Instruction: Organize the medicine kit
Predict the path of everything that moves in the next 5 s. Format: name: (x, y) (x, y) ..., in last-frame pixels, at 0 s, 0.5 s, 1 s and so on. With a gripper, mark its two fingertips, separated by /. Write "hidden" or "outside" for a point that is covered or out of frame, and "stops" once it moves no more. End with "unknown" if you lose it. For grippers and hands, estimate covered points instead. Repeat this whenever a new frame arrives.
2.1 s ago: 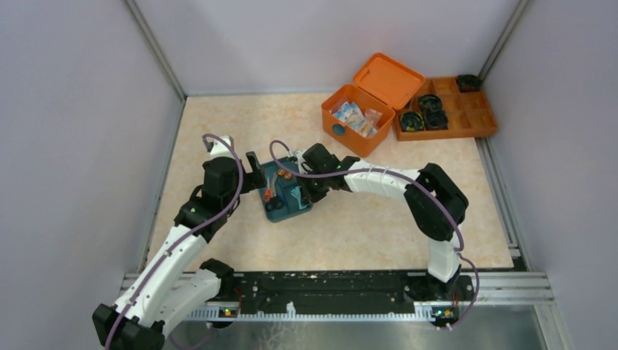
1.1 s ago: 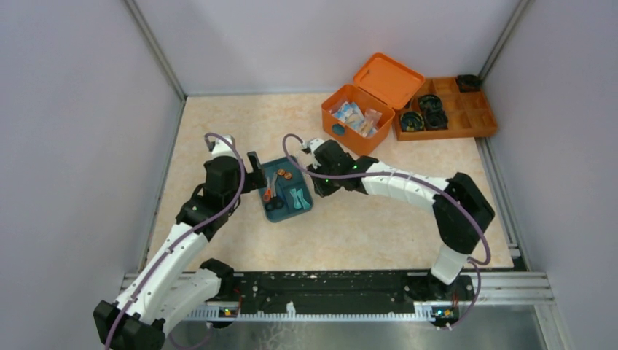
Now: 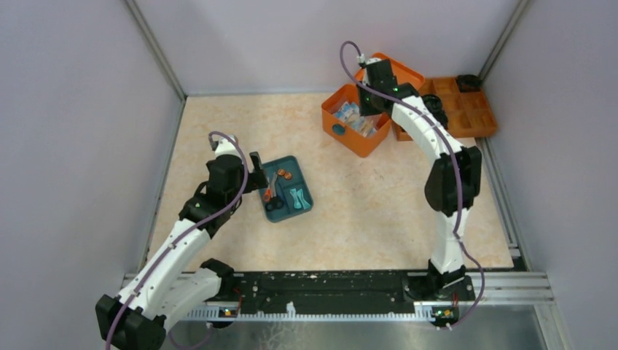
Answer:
orange medicine box with hinged lid: (370, 104) (369, 109) (369, 116) (364, 148) (361, 156) (363, 155) stops
left gripper: (233, 157)/(253, 152) (233, 156)/(254, 151) (234, 156)/(254, 151) (234, 156)/(254, 151) (227, 156)/(246, 150) (218, 163)/(236, 153) (211, 168)/(228, 157) stops
right gripper: (361, 113)/(369, 115) (364, 131)/(372, 133) (365, 148)/(371, 150) (351, 172)/(358, 172) (334, 165)/(343, 167) (308, 178)/(317, 180) (286, 191)/(294, 193) (281, 186)/(289, 188) stops

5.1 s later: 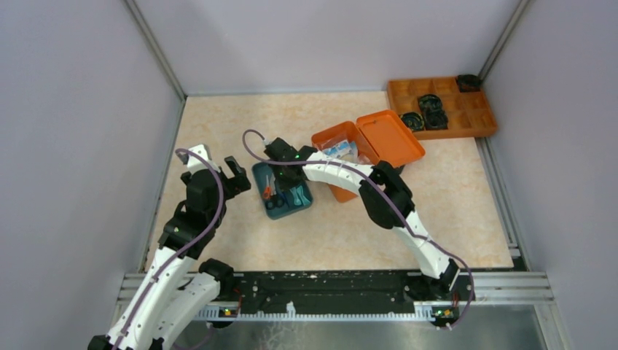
teal insert tray with supplies: (282, 187) (277, 177) (269, 161) (301, 145) (334, 156) (347, 157) stops
left gripper: (211, 168)/(228, 157) (204, 170)/(220, 159) (187, 171)/(202, 159) (188, 172)/(203, 159) (194, 171)/(209, 160) (199, 170)/(215, 159) (202, 169)/(218, 158) stops
right gripper: (280, 188)/(286, 189) (276, 178)/(282, 179) (269, 161)/(275, 162) (302, 145)/(308, 146) (334, 158)/(339, 158) (342, 161)/(348, 160) (345, 155)/(350, 154) (345, 155)/(351, 154) (344, 155)/(350, 154) (343, 151)/(350, 150) (342, 147)/(350, 147)

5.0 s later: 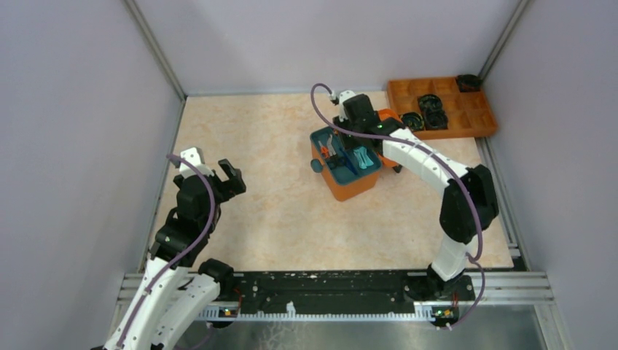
orange medicine box with hinged lid: (358, 154) (360, 154) (358, 153) (347, 164) (342, 171) (346, 171) (347, 171) (347, 171) (348, 167) (345, 166) (336, 172)
teal insert tray with supplies: (347, 153) (347, 153) (345, 152) (332, 167) (327, 177) (327, 175) (327, 175) (327, 175) (327, 175) (327, 175) hidden
left gripper: (205, 170)/(221, 160) (205, 170)/(221, 159) (208, 169)/(225, 159) (216, 167)/(233, 157) (221, 165)/(238, 156) (238, 159)/(253, 152) (258, 156)/(274, 152) (266, 152)/(280, 147) (268, 150)/(283, 145) (267, 149)/(281, 144) (261, 151)/(275, 144)
right gripper: (343, 147)/(351, 147) (339, 151)/(347, 150) (339, 150)/(347, 149) (329, 166)/(337, 165) (329, 172)/(336, 171) (402, 147)/(411, 156) (415, 167)/(423, 177) (402, 174)/(407, 183) (400, 165)/(402, 173) (393, 158)/(394, 165) (374, 158)/(376, 163)

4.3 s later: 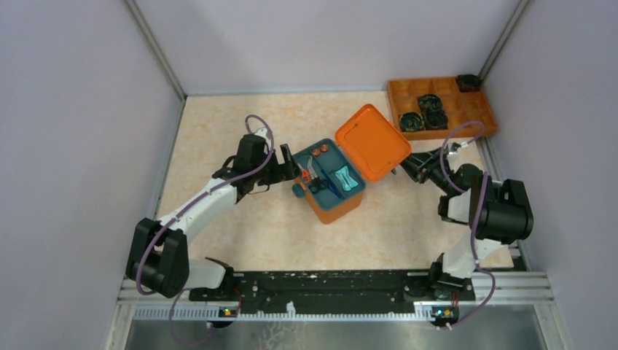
orange medicine box with hinged lid: (349, 163) (340, 170) (331, 176) (327, 179) stops
left gripper: (269, 149)/(284, 144) (264, 150)/(277, 144) (258, 151)/(271, 144) (245, 162)/(255, 155) (252, 170)/(263, 162) (262, 173)/(273, 165) (267, 170)/(277, 162) (270, 165)/(279, 157) stops
right gripper: (402, 159)/(402, 165) (382, 158)/(384, 164) (362, 158)/(366, 162) (352, 156)/(357, 160) (345, 158)/(353, 163) (334, 165)/(344, 168) (330, 166)/(341, 169) (328, 165)/(339, 169) stops

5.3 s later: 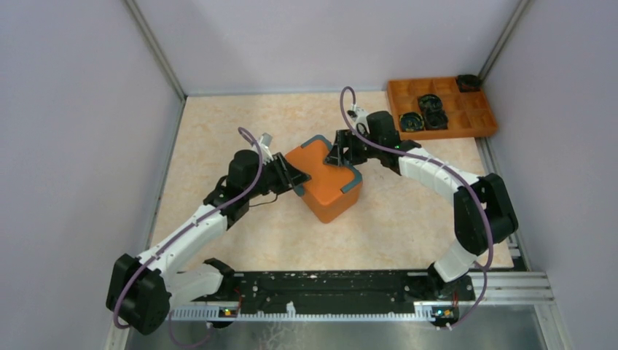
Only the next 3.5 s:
left gripper: (273, 157)/(279, 153) (268, 149)/(272, 145) (287, 195)/(290, 193) (290, 194)/(293, 192) (293, 193)/(295, 191) (295, 192)/(297, 189) (297, 193)/(299, 190) (280, 181)/(282, 178)
right gripper: (324, 161)/(335, 164) (324, 161)/(335, 164) (324, 161)/(335, 164) (324, 161)/(335, 164) (324, 161)/(335, 164) (324, 161)/(335, 164) (324, 161)/(335, 164) (340, 158)/(348, 167)

